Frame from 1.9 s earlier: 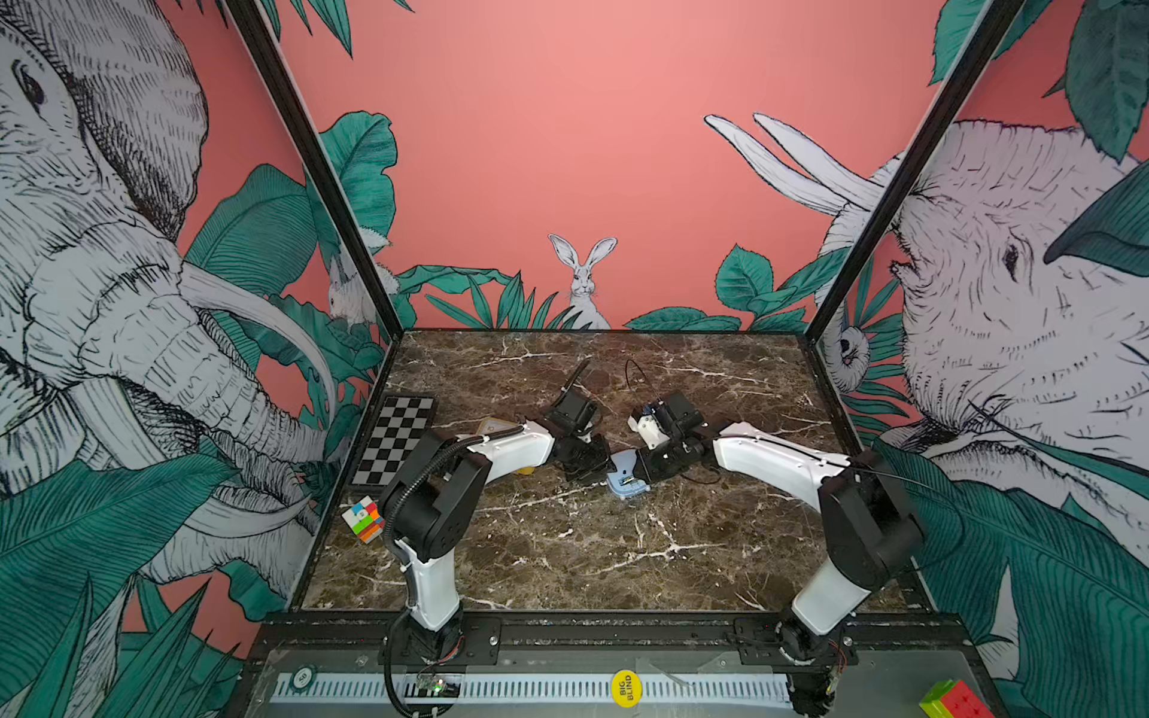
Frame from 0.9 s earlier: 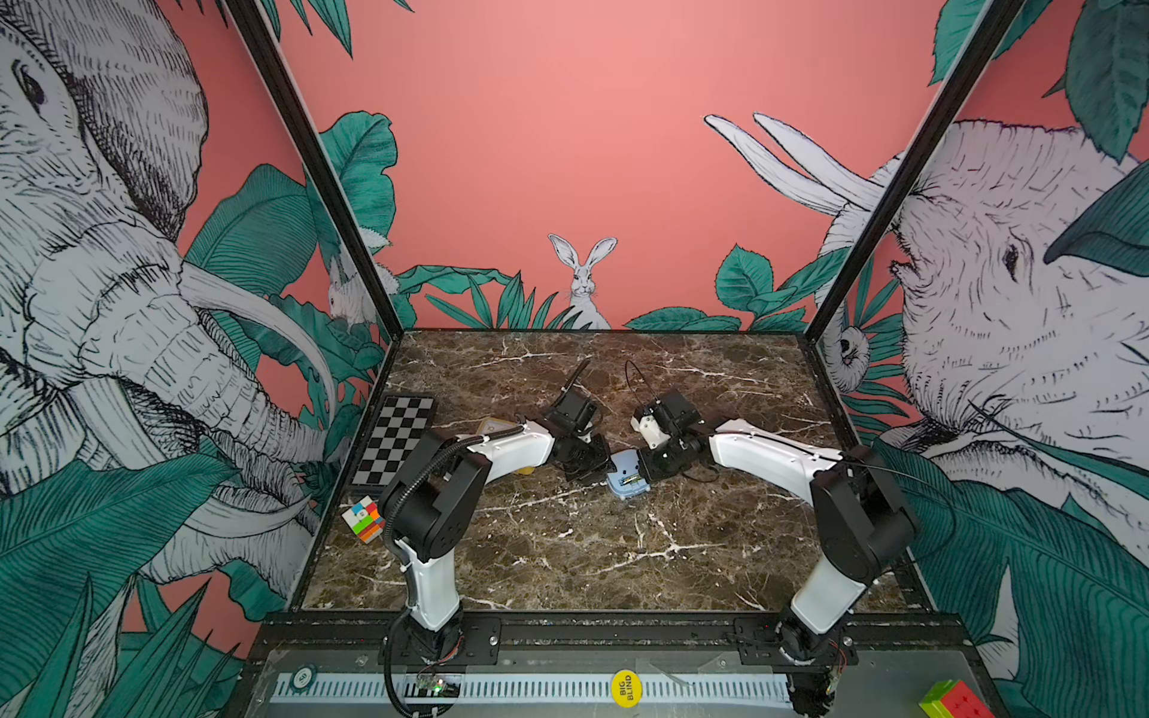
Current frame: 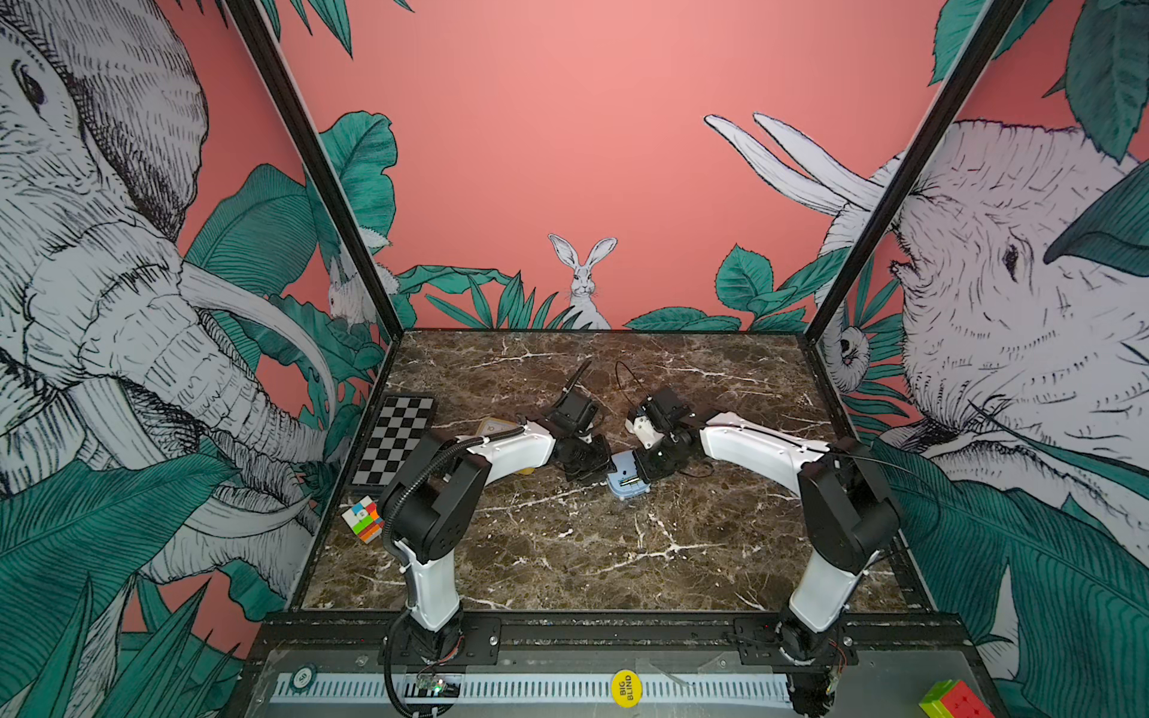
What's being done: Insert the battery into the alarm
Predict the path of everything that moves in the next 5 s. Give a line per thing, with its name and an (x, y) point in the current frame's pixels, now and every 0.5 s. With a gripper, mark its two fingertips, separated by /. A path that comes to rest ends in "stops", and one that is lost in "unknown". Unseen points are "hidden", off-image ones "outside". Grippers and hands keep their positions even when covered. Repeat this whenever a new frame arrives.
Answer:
light blue battery cover: hidden hidden hidden hidden hidden hidden (653, 463) (653, 463) (657, 463) (663, 465) (641, 427)
robot's left gripper: (606, 475)/(616, 470) (607, 456)/(619, 451) (614, 453)/(633, 448) (616, 454)/(636, 449) (606, 467)/(626, 461) (606, 475)/(625, 468) (605, 467)/(625, 460) (605, 467)/(624, 460) (606, 468)/(624, 461) (605, 467)/(625, 460) (610, 445)/(630, 438)
robot's right gripper: (638, 474)/(641, 473) (641, 461)/(651, 457) (643, 491)/(666, 481) (647, 489)/(671, 478) (648, 473)/(674, 461) (653, 464)/(677, 457) (649, 452)/(663, 453) (648, 448)/(656, 448) (653, 456)/(656, 456) (655, 459)/(655, 459) (642, 426)/(642, 426)

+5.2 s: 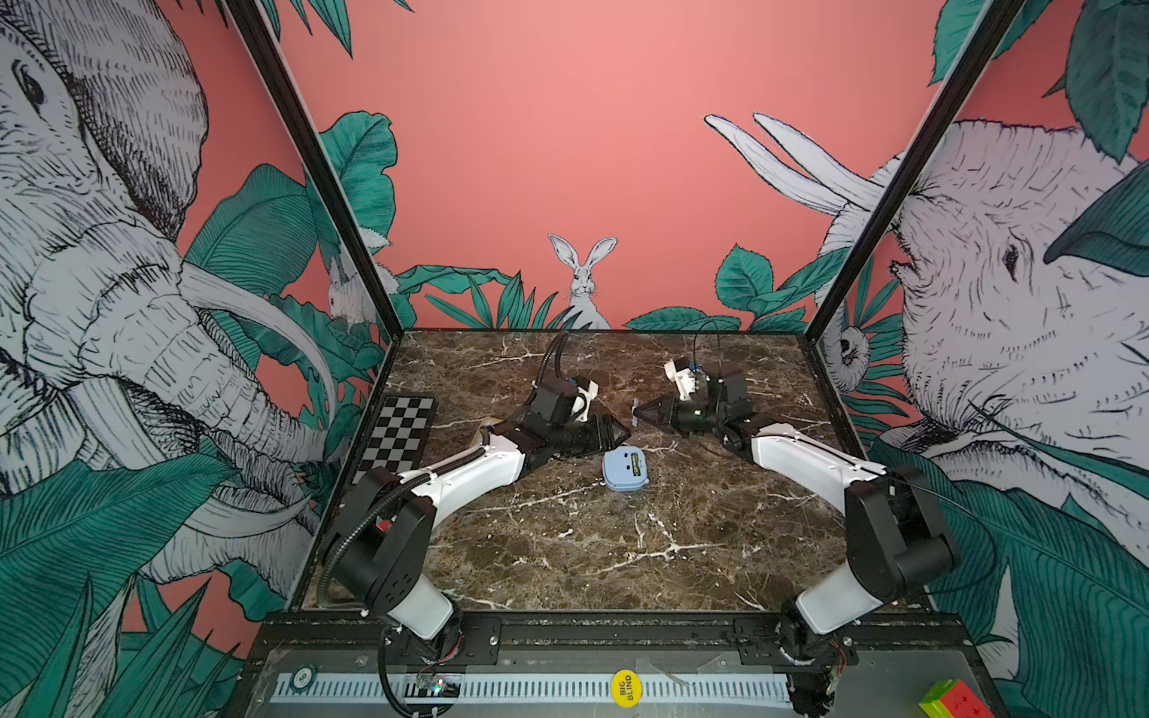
light blue battery cover: (634, 415) (628, 392) (626, 386) (622, 388) (618, 390) (618, 392) (619, 394) (628, 397) (637, 402) (641, 408) (642, 411)
robot's left gripper: (609, 439)/(630, 434) (606, 419)/(621, 419) (604, 408)/(622, 411) (605, 411)/(624, 416) (609, 404)/(622, 408) (612, 405)/(618, 407) (613, 406)/(616, 407) (613, 406)/(613, 407) (615, 415)/(615, 416) (621, 421)/(622, 421) (620, 427)/(620, 427)
robot's right gripper: (634, 413)/(634, 413) (627, 393)/(627, 393) (625, 390)/(625, 390) (622, 390)/(622, 390) (617, 392)/(617, 392) (616, 395)/(616, 395) (616, 396)/(616, 396) (619, 396)/(622, 402) (628, 390)/(636, 402) (624, 397)/(629, 407) (623, 398)/(630, 409)

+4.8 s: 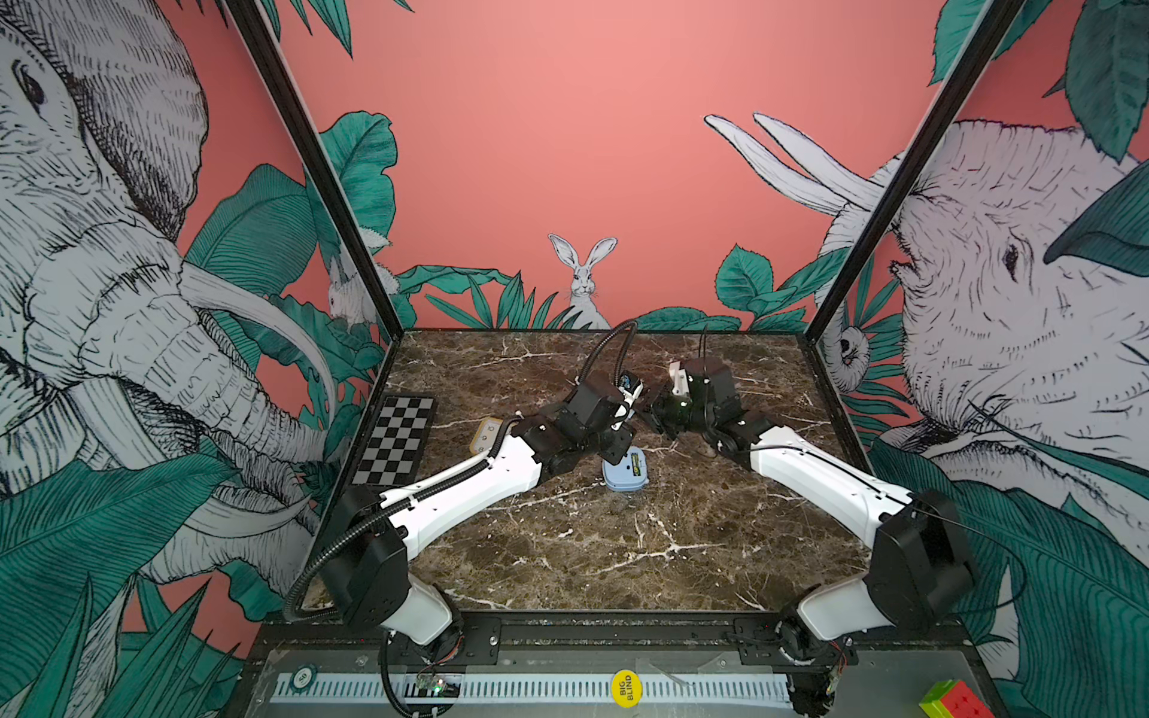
robot's left gripper: (623, 425)/(623, 425) (619, 428)/(620, 428) (622, 432)/(622, 432) (610, 427)/(628, 442) (583, 432)/(597, 435) (606, 425)/(616, 425) (616, 422)/(622, 422) (621, 425)/(623, 425) (624, 425)/(624, 425) stops
robot's right gripper: (624, 399)/(629, 407) (624, 401)/(630, 411) (627, 407)/(628, 409) (620, 415)/(620, 415) (614, 407)/(614, 407) (615, 404)/(615, 404) (613, 399)/(613, 399) (612, 401)/(612, 401) (611, 396)/(614, 399) (639, 397)/(645, 399) (636, 419)/(639, 420)

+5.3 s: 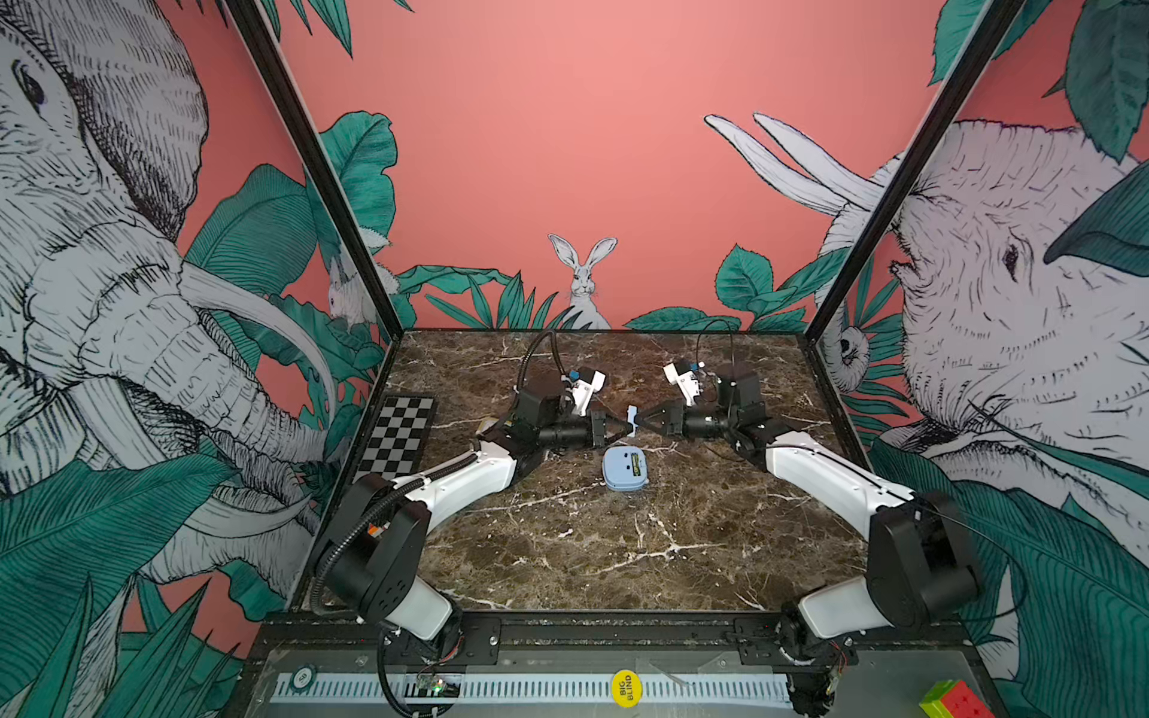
light blue battery cover: (632, 418) (631, 416) (630, 416) (629, 419) (635, 425) (649, 443) (651, 464) (644, 468) stops
robot's left gripper: (632, 429)/(632, 429) (632, 426)/(632, 426) (631, 426)/(631, 426) (622, 433)/(632, 431) (586, 439)/(608, 436) (557, 460)/(579, 454) (571, 478)/(590, 471) (590, 477)/(609, 471) stops
robot's right gripper: (635, 421)/(636, 422) (633, 419)/(635, 420) (635, 419)/(635, 419) (635, 424)/(635, 424) (642, 424)/(642, 424) (657, 444)/(657, 444) (661, 469)/(661, 469) (649, 462)/(649, 462) stops

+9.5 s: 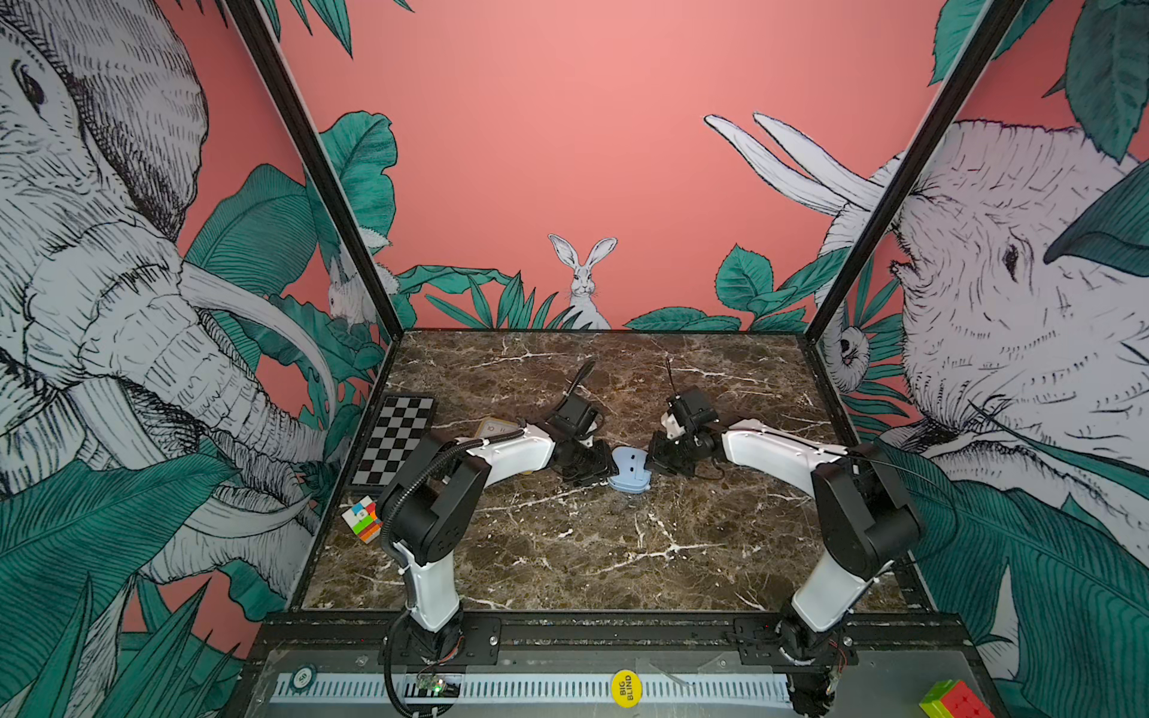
robot's left gripper: (600, 478)/(617, 472) (600, 478)/(617, 472) (600, 478)/(617, 472) (600, 478)/(617, 472) (600, 479)/(618, 473) (600, 479)/(618, 473) (601, 480)/(618, 474) (601, 480)/(618, 474) (601, 478)/(619, 472) (575, 445)/(595, 439) (556, 462)/(576, 455)
robot's right gripper: (644, 467)/(644, 467) (643, 466)/(647, 468) (640, 464)/(654, 470) (640, 464)/(656, 470) (643, 465)/(653, 469) (644, 466)/(651, 469) (647, 467)/(652, 469) (651, 468)/(652, 469) (653, 467)/(672, 474) (627, 468)/(666, 473) (616, 466)/(656, 470)

